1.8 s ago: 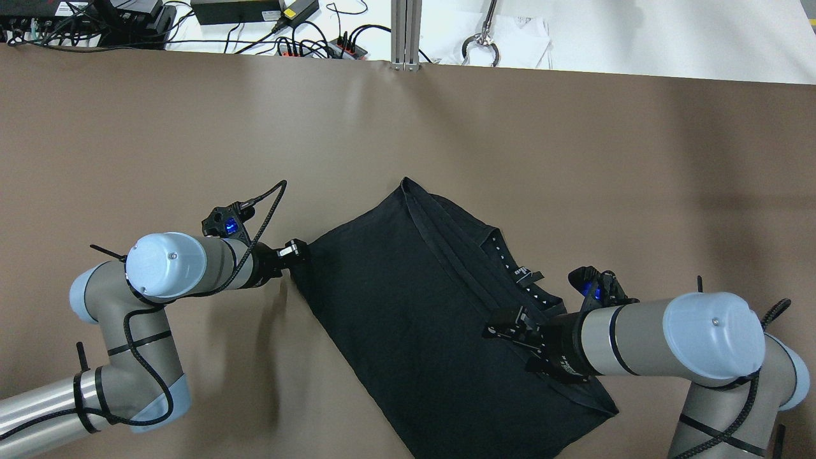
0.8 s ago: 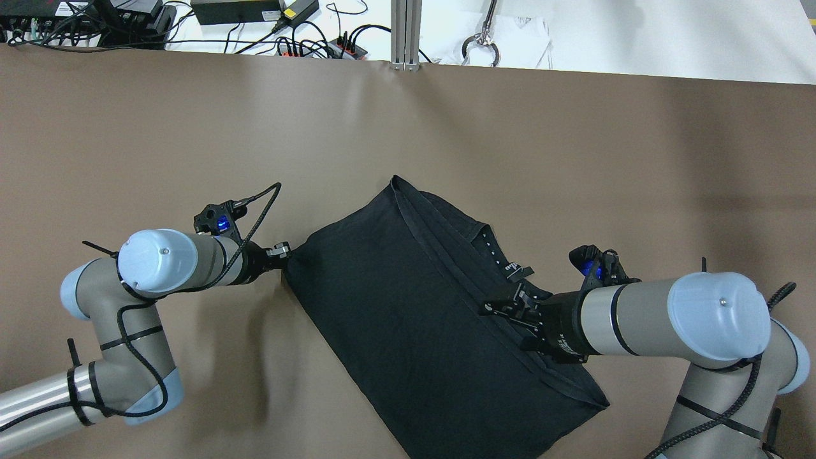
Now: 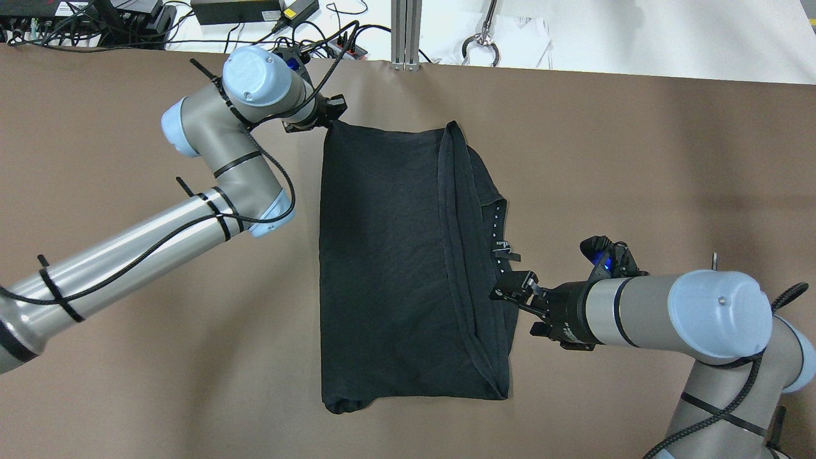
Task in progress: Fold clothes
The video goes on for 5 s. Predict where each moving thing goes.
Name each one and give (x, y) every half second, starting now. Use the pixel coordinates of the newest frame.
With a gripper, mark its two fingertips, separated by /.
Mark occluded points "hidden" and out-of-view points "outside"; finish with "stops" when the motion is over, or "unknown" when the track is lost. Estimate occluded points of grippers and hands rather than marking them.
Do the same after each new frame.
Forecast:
black T-shirt: (408, 263) (404, 241) (403, 241) (402, 241) (402, 241) (402, 241) (402, 241) (402, 241) (402, 241) (407, 245) (418, 261)
robot's left gripper: (344, 105)/(344, 105) (332, 93)/(342, 90) (309, 92)/(346, 81) (295, 79)/(335, 68) (293, 86)/(333, 75) (296, 92)/(335, 81) (297, 95)/(336, 84) (295, 97)/(334, 86) (296, 98)/(335, 87) (303, 106)/(342, 95) (305, 106)/(344, 95)
robot's right gripper: (497, 292)/(535, 325) (499, 289)/(537, 319) (460, 304)/(500, 320) (434, 330)/(461, 327) (448, 338)/(465, 333) (442, 358)/(459, 352) (449, 351)/(456, 348) (449, 350)/(461, 344) (458, 339)/(458, 339) (489, 341)/(489, 341) (512, 385)/(512, 385)

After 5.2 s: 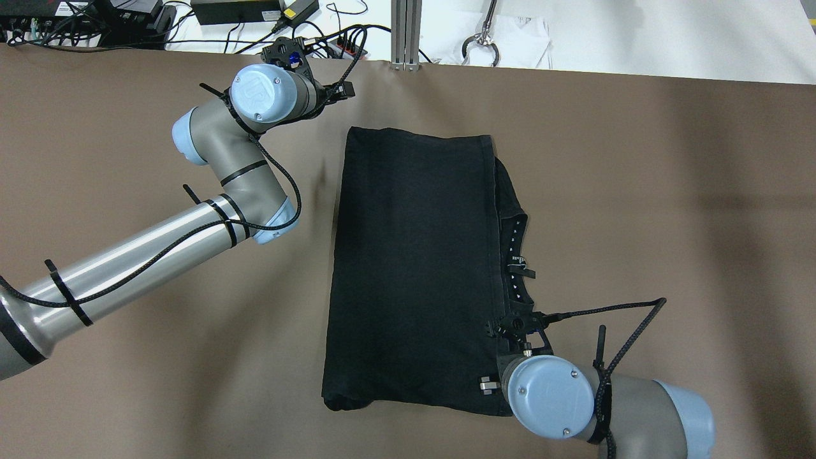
robot's left gripper: (306, 106)/(345, 95) (308, 105)/(347, 93) (314, 102)/(353, 90) (319, 105)/(358, 92) (321, 106)/(360, 92) (323, 109)/(362, 94) (324, 111)/(362, 95) (324, 110)/(362, 95) (330, 151)/(367, 129) (295, 287)/(331, 260) (303, 397)/(338, 374)
robot's right gripper: (514, 378)/(515, 378) (491, 363)/(531, 370) (475, 345)/(508, 374) (478, 352)/(503, 381) (481, 367)/(507, 395) (484, 376)/(505, 399) (489, 381)/(500, 392) (487, 381)/(492, 386) (478, 386)/(483, 392) (475, 392)/(480, 398) (474, 396)/(479, 401)

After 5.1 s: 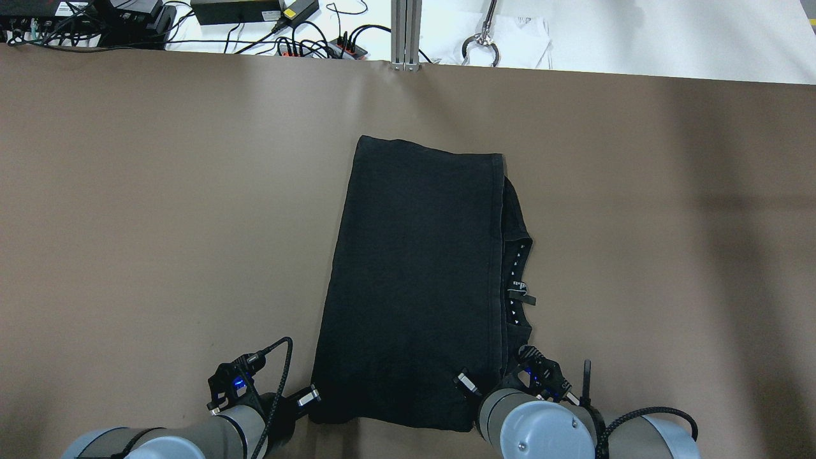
black T-shirt: (421, 286) (421, 286) (421, 286) (425, 291) (430, 297) (432, 251) (433, 246) (431, 221) stops
robot's left gripper: (309, 403)/(337, 385) (309, 408)/(334, 392) (307, 408)/(329, 395) (321, 398)/(322, 398) (326, 375)/(327, 375) (326, 264)/(327, 263) (356, 181)/(357, 180) (359, 130)/(363, 126) (330, 119)/(358, 93) (295, 117)/(334, 102) (161, 102)/(208, 107)
robot's right gripper: (474, 396)/(479, 402) (474, 396)/(479, 402) (473, 396)/(479, 402) (475, 395)/(480, 401) (483, 395)/(488, 402) (495, 317)/(500, 324) (504, 237)/(507, 243) (493, 170)/(499, 179) (499, 133)/(524, 163) (522, 154)/(560, 172) (640, 147)/(686, 141)

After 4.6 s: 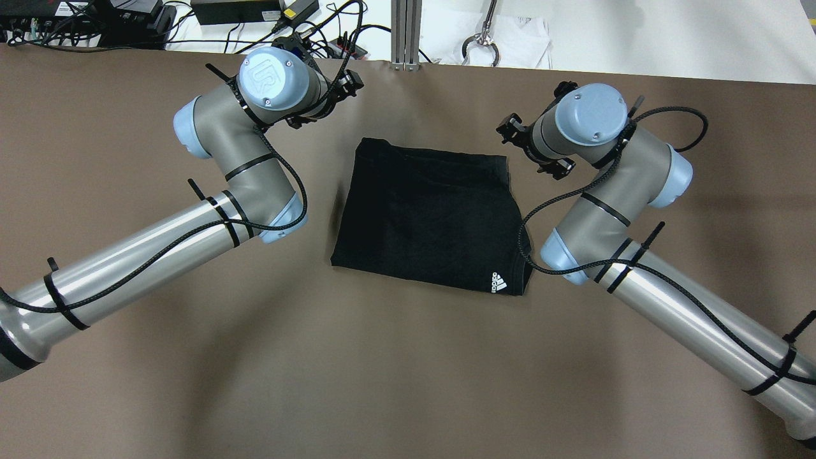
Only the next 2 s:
robot's left gripper: (272, 114)/(314, 105) (105, 100)/(154, 110) outside outside outside
robot's right gripper: (545, 156)/(586, 168) (678, 146)/(726, 135) outside outside outside

